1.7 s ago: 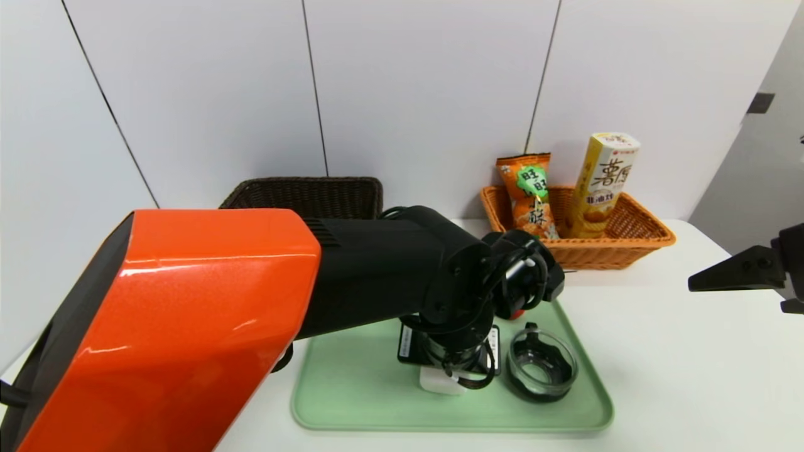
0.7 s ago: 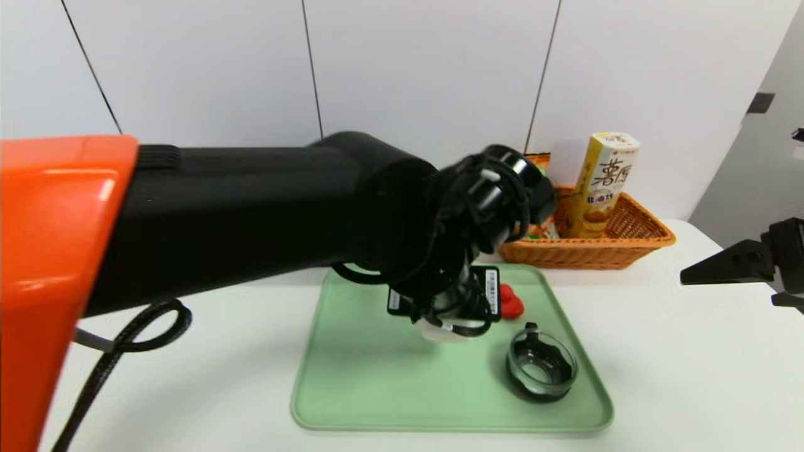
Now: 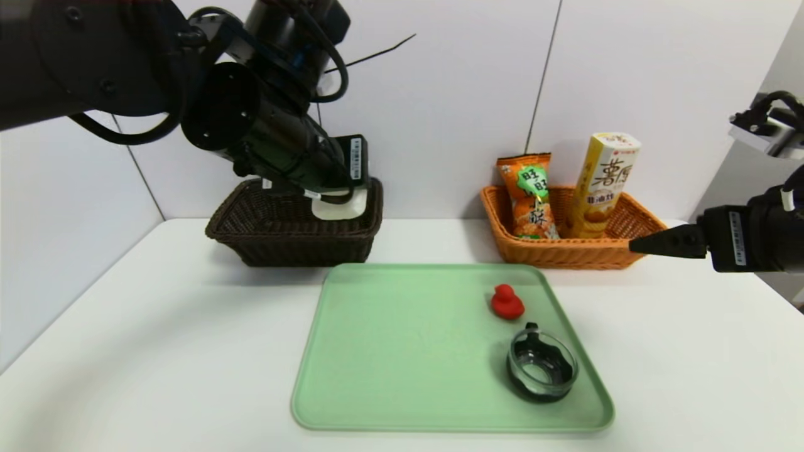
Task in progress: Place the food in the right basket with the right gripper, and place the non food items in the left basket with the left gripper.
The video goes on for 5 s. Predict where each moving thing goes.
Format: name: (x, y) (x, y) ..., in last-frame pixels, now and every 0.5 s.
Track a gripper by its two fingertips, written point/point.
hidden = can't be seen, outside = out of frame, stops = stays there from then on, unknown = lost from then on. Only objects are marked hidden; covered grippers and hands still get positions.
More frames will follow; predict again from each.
white rectangular block: (339, 202) (294, 188) (276, 199) (264, 211) (269, 218) (270, 222) (276, 224) stops
robot's left gripper: (328, 187)/(367, 184) (282, 174)/(317, 170) (255, 180)/(286, 178) (255, 201)/(282, 200) (259, 209)/(286, 207) (262, 215)/(288, 214) (261, 214)/(290, 213) (256, 212)/(296, 210) (258, 170)/(307, 167) (309, 124)/(373, 123) (400, 164)/(483, 165)

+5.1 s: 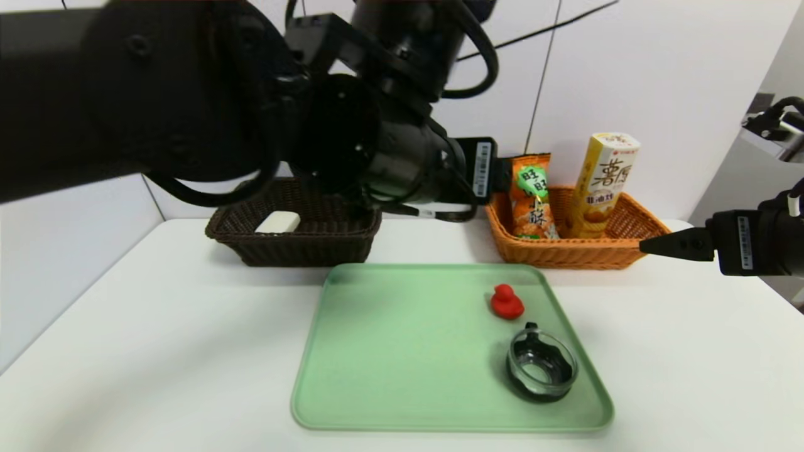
dark glass cup: (541, 364) (541, 364) (541, 364) (541, 364) (541, 364) (541, 364) (541, 364) (538, 360) (531, 352) (520, 327) (513, 241)
robot's left gripper: (411, 173)/(496, 176) (443, 228)/(525, 238) (471, 303)/(556, 324) (477, 327)/(557, 353) (478, 336)/(556, 361) (471, 330)/(547, 354) (471, 329)/(544, 352) (483, 333)/(529, 348) (501, 342)/(505, 343) (495, 329)/(499, 330) (499, 253)/(503, 253)

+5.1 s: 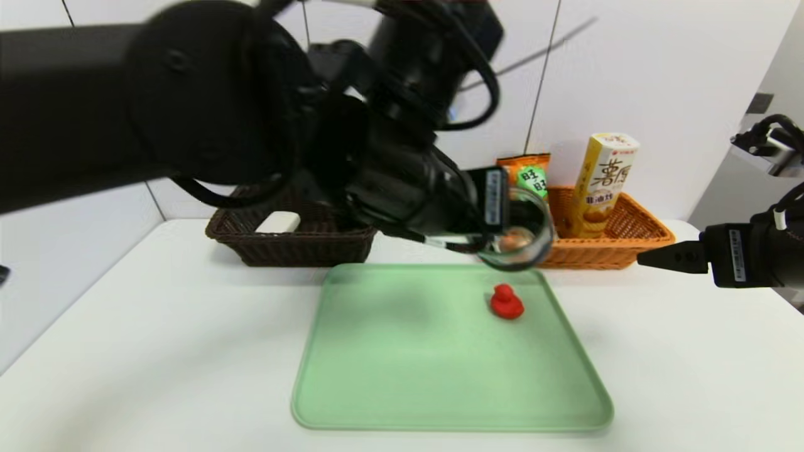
dark glass cup: (513, 230) (413, 205) (314, 180) (316, 202) (324, 217) (325, 220) (325, 222) hidden (325, 222) stops
robot's left gripper: (484, 233)/(489, 233) (339, 155)/(343, 154) (296, 180)/(299, 179) (300, 202)/(303, 202) (308, 215)/(311, 215) (297, 216)/(322, 212) (302, 161)/(347, 154) (372, 204)/(430, 211) (450, 253)/(508, 282) (462, 280)/(515, 314) (474, 282)/(526, 316)
robot's right gripper: (644, 263)/(718, 259) (641, 260)/(716, 256) (643, 258)/(718, 255) (640, 259)/(715, 256) (638, 261)/(712, 258) (638, 261)/(713, 258) (635, 260)/(709, 257) (636, 261)/(710, 259) (636, 262)/(709, 260) (631, 269)/(705, 270) (618, 258)/(689, 259)

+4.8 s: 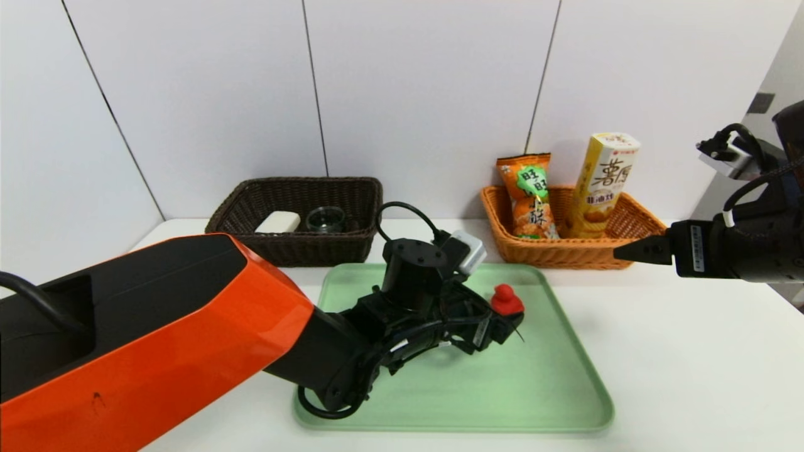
red toy duck: (506, 301) (506, 301) (506, 301) (506, 301) (506, 301) (506, 301) (505, 298) (496, 263) (449, 148) (306, 111) (258, 176)
robot's left gripper: (469, 279)/(521, 313) (480, 283)/(531, 317) (488, 288)/(539, 322) (493, 288)/(543, 322) (495, 287)/(544, 320) (501, 292)/(534, 314) (500, 291)/(521, 305) (504, 271)/(526, 284) (435, 135)/(459, 133) (302, 118)/(322, 113) (251, 180)/(271, 179)
robot's right gripper: (621, 257)/(692, 258) (616, 259)/(686, 260) (615, 261)/(686, 262) (616, 260)/(687, 262) (619, 261)/(689, 263) (617, 262)/(687, 264) (614, 261)/(684, 262) (614, 261)/(684, 262) (612, 261)/(681, 262) (608, 253)/(677, 254) (607, 253)/(676, 254)

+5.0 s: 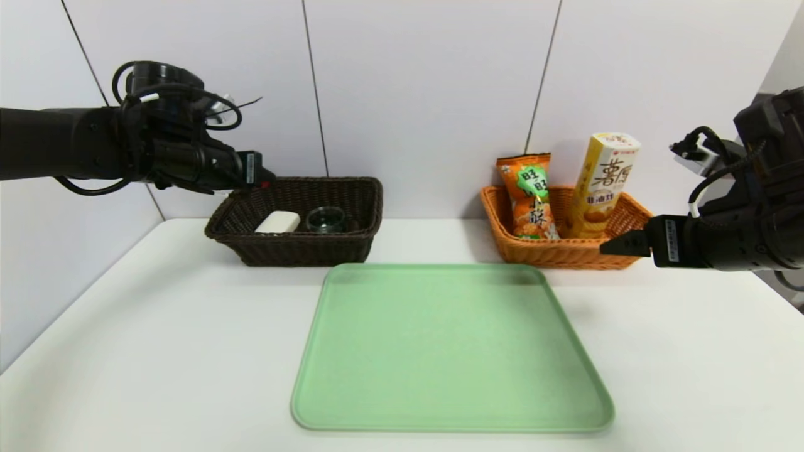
red toy duck: (258, 176) hidden hidden (276, 221) stops
robot's left gripper: (251, 180)/(271, 179) (257, 202)/(276, 202) (266, 207)/(283, 207) (267, 211)/(292, 211) (254, 188)/(292, 187) (179, 121)/(239, 118) outside/(52, 111) outside outside stops
robot's right gripper: (607, 253)/(676, 254) (605, 255)/(673, 256) (602, 256)/(670, 257) (602, 256)/(670, 257) (604, 252)/(672, 253) (619, 232)/(688, 223) (700, 223)/(786, 212) outside outside outside outside

